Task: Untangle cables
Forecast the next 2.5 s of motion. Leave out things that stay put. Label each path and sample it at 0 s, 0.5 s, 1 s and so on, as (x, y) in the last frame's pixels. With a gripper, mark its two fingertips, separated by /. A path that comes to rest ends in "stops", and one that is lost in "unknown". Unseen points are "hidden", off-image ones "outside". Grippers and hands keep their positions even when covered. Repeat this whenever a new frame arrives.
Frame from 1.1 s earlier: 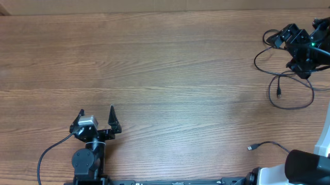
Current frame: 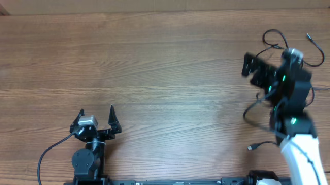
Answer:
robot's right gripper: (247, 59)/(268, 69) (244, 90)/(265, 93) (241, 100)/(261, 105) (244, 101)/(264, 105) stops

